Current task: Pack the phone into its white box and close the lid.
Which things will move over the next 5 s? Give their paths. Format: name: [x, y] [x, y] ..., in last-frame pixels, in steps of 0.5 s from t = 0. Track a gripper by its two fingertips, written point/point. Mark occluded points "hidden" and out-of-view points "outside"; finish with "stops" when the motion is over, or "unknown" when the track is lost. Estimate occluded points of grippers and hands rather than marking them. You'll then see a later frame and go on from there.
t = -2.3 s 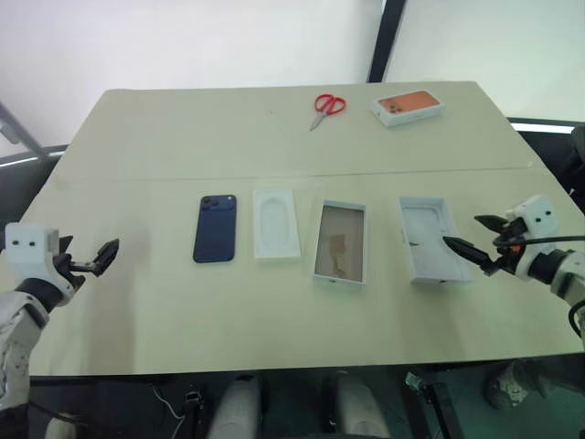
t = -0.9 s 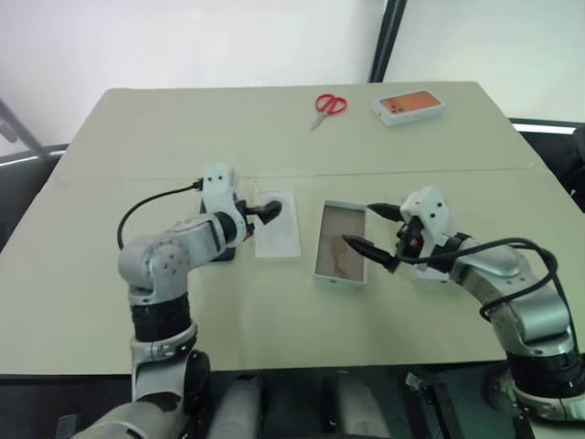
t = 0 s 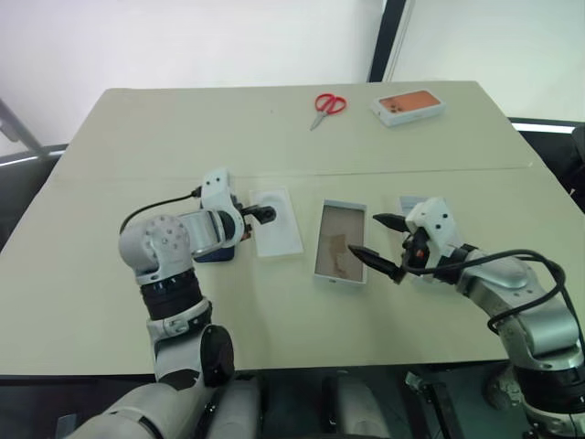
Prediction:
white insert tray: [276, 222] [276, 220] [276, 217] [267, 212] [261, 211] [258, 207] [257, 203] [287, 213] [310, 230] [309, 244] [312, 246]
white box base with brown interior: [341, 243] [341, 243] [341, 243] [341, 244] [339, 246] [326, 247] [308, 247] stops
left gripper: [275, 212]/[266, 219] [274, 217]/[266, 221] [268, 219]/[263, 222] [257, 217]/[253, 220] [248, 216]/[245, 219] [244, 212]/[241, 215] [242, 208]/[239, 210] [272, 215]/[269, 218] [294, 230]/[291, 232] [293, 239]/[290, 242] [286, 229]/[280, 233]
right gripper: [347, 246]/[372, 217] [345, 250]/[369, 220] [342, 255]/[365, 224] [338, 270]/[356, 237] [330, 283]/[335, 272] [313, 292]/[314, 277] [294, 301]/[293, 271] [326, 286]/[332, 247] [350, 273]/[361, 238] stops

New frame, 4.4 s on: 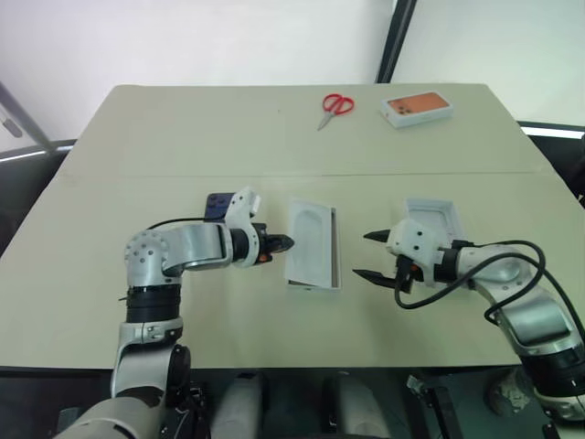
left gripper: [294, 241]/[292, 244] [287, 231]/[282, 235] [268, 230]/[258, 227] [238, 262]/[223, 242] [235, 292]/[224, 267] [245, 276]/[232, 255] [230, 237]/[214, 226] [199, 216]/[186, 217] [200, 224]/[190, 231] [217, 228]/[201, 236] [226, 228]/[208, 239]
right gripper: [352, 271]/[363, 237] [350, 270]/[361, 236] [337, 259]/[344, 235] [308, 246]/[309, 243] [300, 259]/[301, 255] [319, 249]/[320, 246] [327, 225]/[329, 221] [280, 226]/[282, 222] [240, 244]/[241, 241] [230, 247]/[231, 243] [235, 246]/[236, 242]

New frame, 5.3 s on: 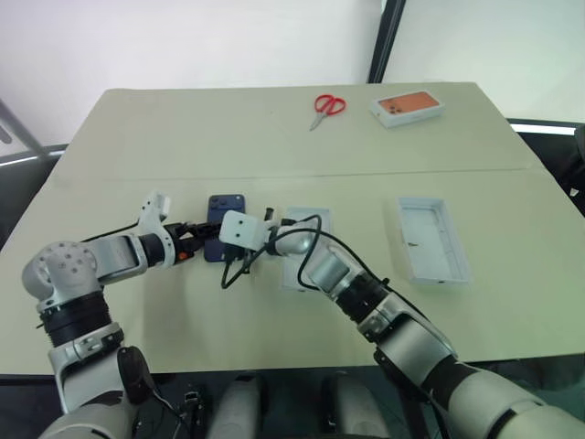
dark blue phone: [225, 228] [226, 228] [224, 227] [219, 227] [222, 223] [239, 206] [302, 229] [297, 235] [303, 245] stops
left gripper: [228, 227]/[210, 239] [229, 229]/[212, 240] [232, 228]/[215, 240] [235, 228]/[218, 240] [220, 235]/[216, 240] [236, 219]/[231, 225] [298, 241]/[293, 246] [295, 245]/[291, 250] [302, 254]/[297, 260] [305, 250]/[296, 259] [307, 242]/[289, 256]
right gripper: [238, 246]/[239, 242] [246, 247]/[247, 243] [241, 249]/[242, 245] [237, 248]/[238, 244] [247, 246]/[248, 242] [289, 218]/[291, 214] [352, 236]/[354, 233] [354, 239]/[356, 236] [353, 242]/[355, 240] [349, 248]/[351, 245] [349, 248]/[350, 245]

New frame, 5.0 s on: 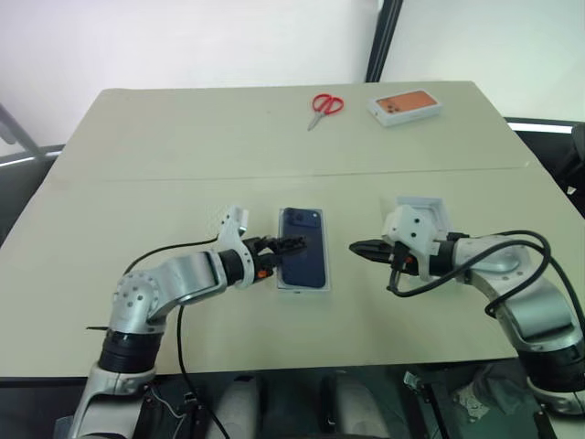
dark blue phone: [303, 248] [303, 248] [305, 248] [320, 254] [353, 266] [361, 271] stops
white box base with brown interior: [304, 251] [304, 251] [306, 251] [320, 255] [353, 267] [363, 273] stops
white box lid with blue phone picture: [432, 241] [432, 241] [432, 241] [434, 241] [438, 244] [439, 244] [436, 242] [432, 237] [424, 227] [329, 212] [319, 247]
left gripper: [307, 242]/[289, 256] [248, 235]/[240, 241] [266, 244]/[262, 247] [295, 253]/[292, 256] [326, 265]/[324, 267] [335, 273]/[333, 274] [326, 257]/[323, 258] [311, 258]/[308, 259] [303, 263]/[300, 265] [261, 234]/[259, 236] [279, 234]/[276, 236]
right gripper: [349, 248]/[350, 245] [348, 242]/[350, 239] [337, 244]/[338, 241] [345, 251]/[346, 248] [378, 262]/[379, 259] [386, 262]/[387, 259] [396, 243]/[400, 241] [396, 242]/[411, 234] [402, 240]/[406, 237] [326, 220]/[330, 223] [303, 250]/[306, 253]

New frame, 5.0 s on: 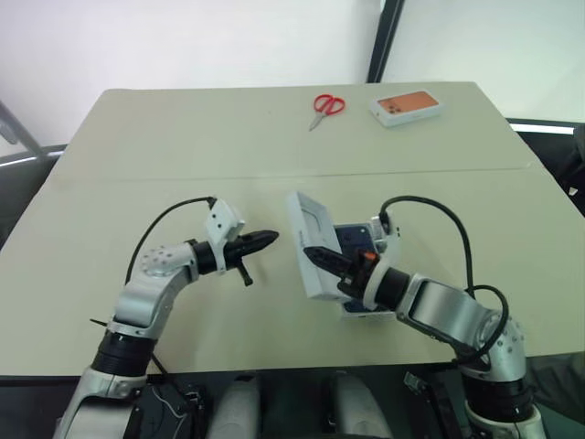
white box lid with blue phone picture: [319, 247] [305, 249] [325, 253] [338, 258] [340, 260] [341, 260] [349, 261] [362, 264] stops
left gripper: [279, 234]/[276, 236] [276, 228]/[273, 230] [307, 233]/[305, 236] [338, 238]/[335, 240] [295, 240]/[292, 242] [305, 261]/[303, 263] [319, 268]/[316, 270] [332, 272]/[329, 273] [336, 278]/[334, 280] [335, 278]/[332, 280] [336, 267]/[333, 268]
right gripper: [303, 250]/[306, 253] [295, 246]/[299, 251] [328, 233]/[333, 241] [374, 230]/[390, 224] [394, 234]/[397, 231] [374, 251]/[376, 247] [377, 255]/[379, 252] [389, 262]/[391, 258] [393, 265]/[395, 261] [392, 267]/[394, 263] [389, 273]/[391, 269]

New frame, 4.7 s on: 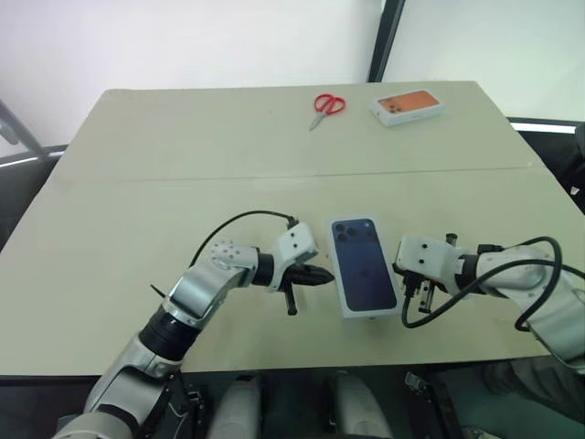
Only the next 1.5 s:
left gripper: [335, 278]/[332, 280] [337, 259]/[334, 261] [340, 240]/[337, 242] [341, 227]/[338, 229]
right gripper: [392, 267]/[394, 263] [388, 276]/[389, 273] [383, 285]/[385, 282] [379, 293]/[381, 289]

